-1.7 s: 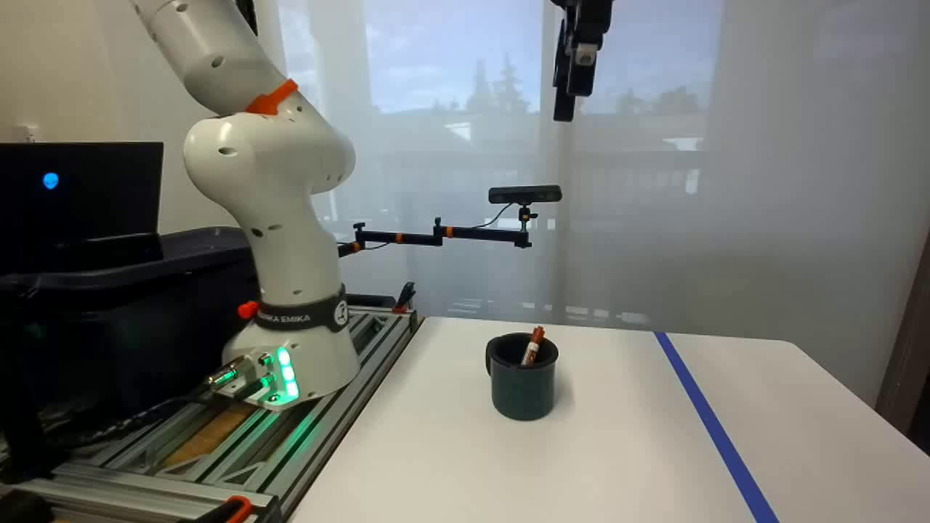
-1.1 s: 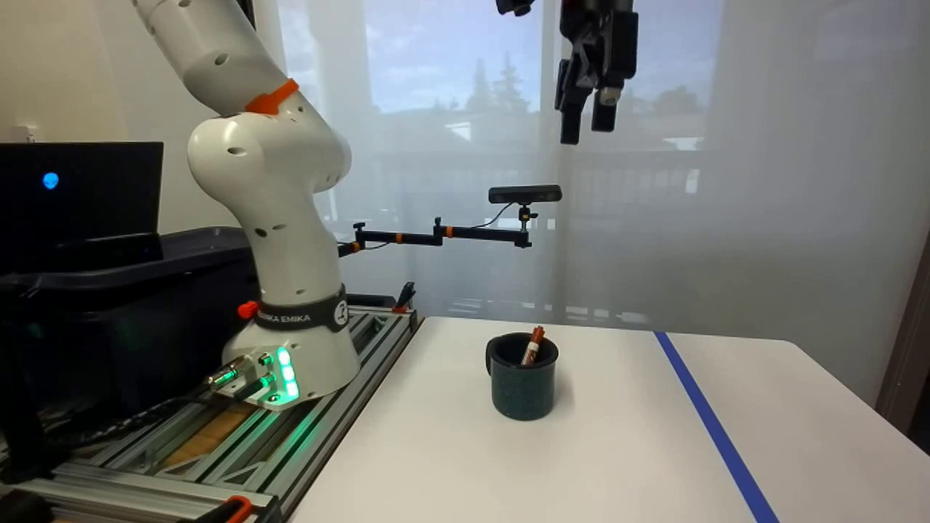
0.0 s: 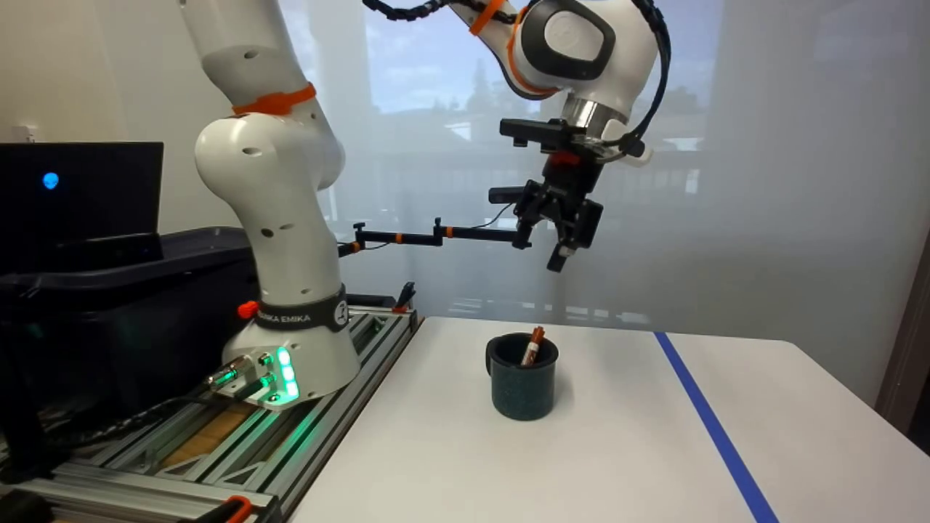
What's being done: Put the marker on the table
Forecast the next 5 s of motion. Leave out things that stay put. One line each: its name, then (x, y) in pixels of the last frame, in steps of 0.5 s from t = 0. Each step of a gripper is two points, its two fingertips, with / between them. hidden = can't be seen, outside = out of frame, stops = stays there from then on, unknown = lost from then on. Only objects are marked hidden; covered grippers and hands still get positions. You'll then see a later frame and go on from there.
white marker with orange-brown cap: (525, 366) (525, 366) (525, 366) (525, 366) (525, 366) (526, 367) (530, 349) (532, 329) (518, 325) (497, 390) (514, 440)
gripper: (553, 271)/(519, 250) (555, 286)/(516, 266) (549, 312)/(511, 289) (556, 329)/(518, 308) (551, 339)/(528, 326) (548, 339)/(539, 333) (551, 331)/(543, 327) (552, 285)/(544, 282) (534, 284)/(527, 281) (513, 356)/(507, 349) (527, 409)/(519, 399)

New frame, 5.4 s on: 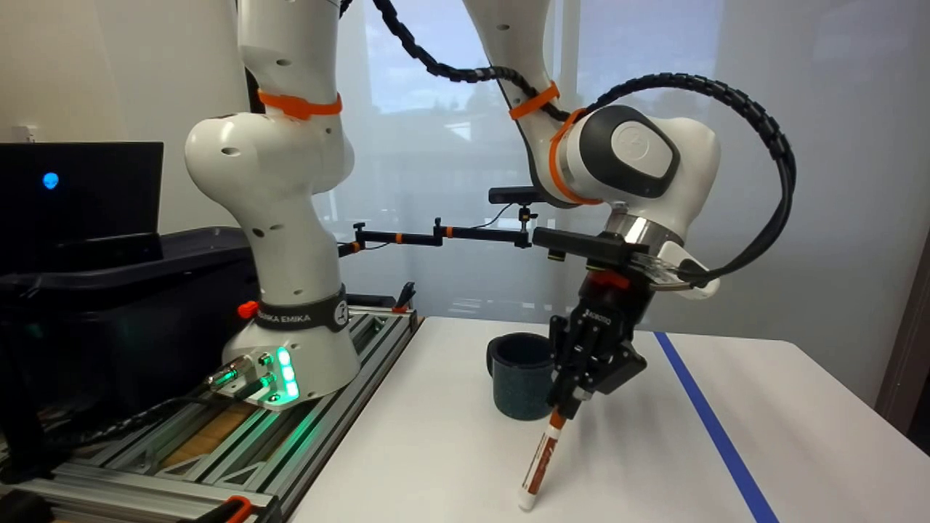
white marker with orange-brown cap: (543, 458) (573, 458) (592, 455) (598, 465) (610, 481) stops
gripper: (564, 417)/(554, 409) (608, 421)/(598, 415) (630, 424)/(619, 418) (637, 442)/(626, 435) (645, 447)/(619, 431) (645, 447)/(619, 431) (645, 447)/(619, 431) (645, 447)/(619, 431) (655, 449)/(613, 424) (669, 439)/(617, 410) (676, 410)/(626, 384)

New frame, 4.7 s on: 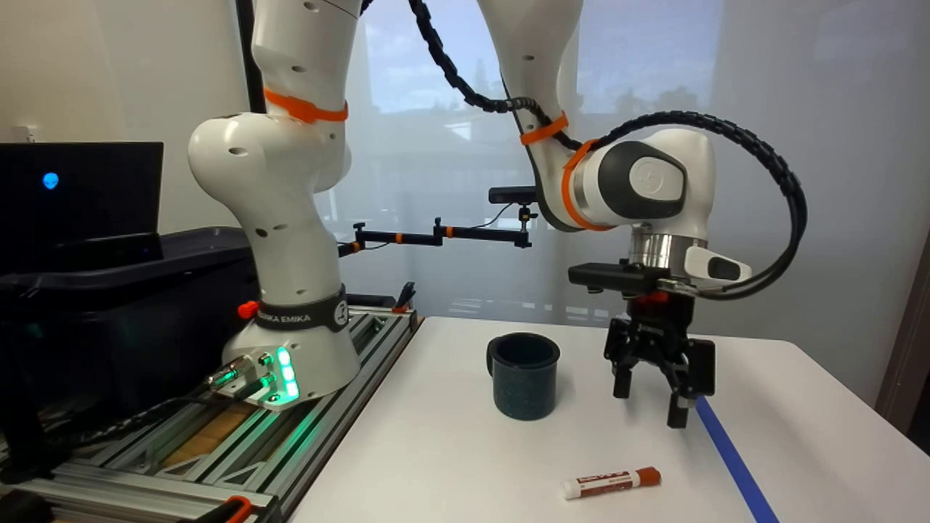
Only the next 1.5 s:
gripper: (676, 427)/(623, 400) (660, 397)/(620, 369) (645, 384)/(618, 354) (644, 383)/(618, 353)

